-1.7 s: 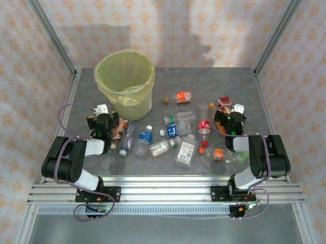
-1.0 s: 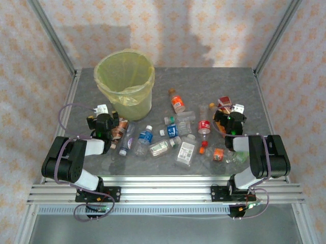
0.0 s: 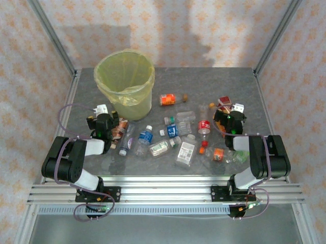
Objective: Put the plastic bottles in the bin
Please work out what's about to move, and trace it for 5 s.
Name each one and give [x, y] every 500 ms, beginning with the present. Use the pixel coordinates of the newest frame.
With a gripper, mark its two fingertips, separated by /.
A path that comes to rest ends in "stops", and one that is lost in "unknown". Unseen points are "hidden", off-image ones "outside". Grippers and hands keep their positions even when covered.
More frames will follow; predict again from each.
orange-label bottle with brown cap: [172, 99] [173, 98] [175, 96] [176, 96] [177, 96] [179, 97] [179, 99] [179, 100] stops
brown-label bottle with cream cap: [118, 132] [118, 132] [118, 132] [118, 132] [117, 132] [114, 133] [111, 132] [106, 125] [92, 112] [83, 92] [107, 68]
robot's left gripper: [93, 116]/[111, 112] [87, 112]/[106, 107] [89, 119]/[108, 112] [97, 132]/[115, 127] [104, 131]/[121, 126] [104, 133]/[116, 127] [104, 134]/[113, 128] [101, 125]/[108, 120] [83, 108]/[91, 103] [71, 87]/[81, 82] [99, 59]/[109, 56]
robot's right gripper: [221, 111]/[238, 115] [226, 107]/[244, 112] [235, 106]/[252, 115] [238, 112]/[254, 124] [238, 114]/[254, 126] [235, 114]/[251, 125] [234, 114]/[251, 125] [235, 112]/[252, 123] stops

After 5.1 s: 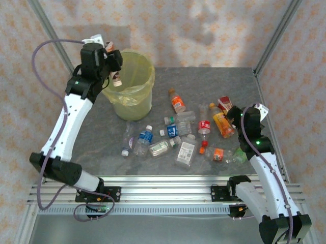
brown-label bottle with cream cap: [113, 63] [119, 68] [124, 73] [127, 76] hidden hidden hidden hidden hidden hidden hidden
robot's left gripper: [106, 56]/[115, 53] [120, 51]/[129, 50] [123, 63]/[132, 64] [126, 73]/[134, 75] [124, 74]/[134, 76] [119, 69]/[137, 73] [111, 57]/[132, 60] [84, 57]/[109, 55] [69, 94]/[92, 86] [80, 121]/[100, 113] [99, 142]/[115, 134]
robot's right gripper: [236, 110]/[253, 122] [236, 111]/[253, 123] [236, 110]/[253, 123] [236, 112]/[252, 124] [236, 113]/[252, 125] [236, 113]/[253, 125] [238, 112]/[255, 125] [243, 112]/[259, 126] [245, 113]/[261, 127] stops

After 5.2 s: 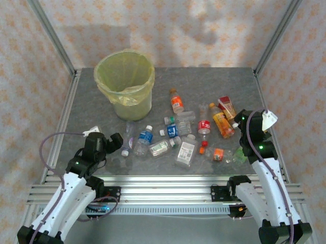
slim clear bottle with purple label: [128, 138] [128, 138] [128, 138] [126, 138] [121, 139] [118, 139] [109, 133] [93, 115] [92, 88] [112, 51] [118, 58]
robot's left gripper: [103, 145]/[118, 137] [113, 142]/[129, 137] [116, 139]/[132, 135] [115, 138]/[130, 133] [113, 141]/[126, 136] [113, 142]/[122, 138] [106, 134]/[114, 129] [88, 115]/[97, 109] [87, 88]/[97, 83] [105, 49]/[117, 46] [111, 48]/[122, 48]

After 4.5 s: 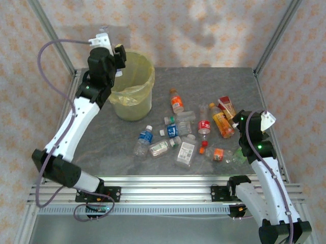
slim clear bottle with purple label: [112, 51] [118, 58] [124, 65] [126, 73] [124, 85] [124, 91] stops
robot's left gripper: [105, 48]/[117, 46] [111, 48]/[122, 48] [120, 61]/[130, 62] [123, 71]/[133, 73] [121, 77]/[133, 81] [120, 80]/[134, 84] [104, 60]/[125, 63] [101, 77]/[123, 77] [116, 114]/[136, 115] [126, 133]/[144, 134] [131, 137]/[149, 139]

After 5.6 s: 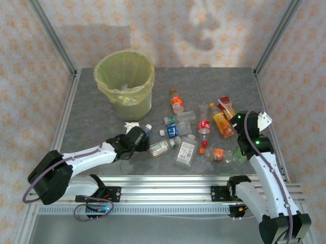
blue-label water bottle: [141, 139] [138, 138] [135, 136] [131, 133] [108, 126] [87, 108] [96, 76] [117, 47] [129, 60] [129, 68] [130, 74]
robot's left gripper: [129, 140]/[145, 140] [128, 142]/[144, 141] [128, 141]/[141, 140] [128, 141]/[139, 138] [107, 135]/[117, 129] [84, 121]/[94, 113] [93, 84]/[106, 78] [115, 57]/[128, 55] [124, 68]/[135, 68] [124, 76]/[135, 78] [123, 82]/[134, 83]

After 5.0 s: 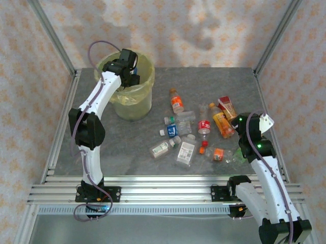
robot's left gripper: [123, 82]/[134, 83] [119, 80]/[136, 82] [107, 64]/[129, 65] [115, 74]/[137, 77] [146, 109]/[163, 120] [154, 136]/[167, 150] [153, 142]/[166, 156] [155, 142]/[167, 155] [158, 142]/[168, 154] [159, 144]/[166, 151] [156, 139]/[163, 147]

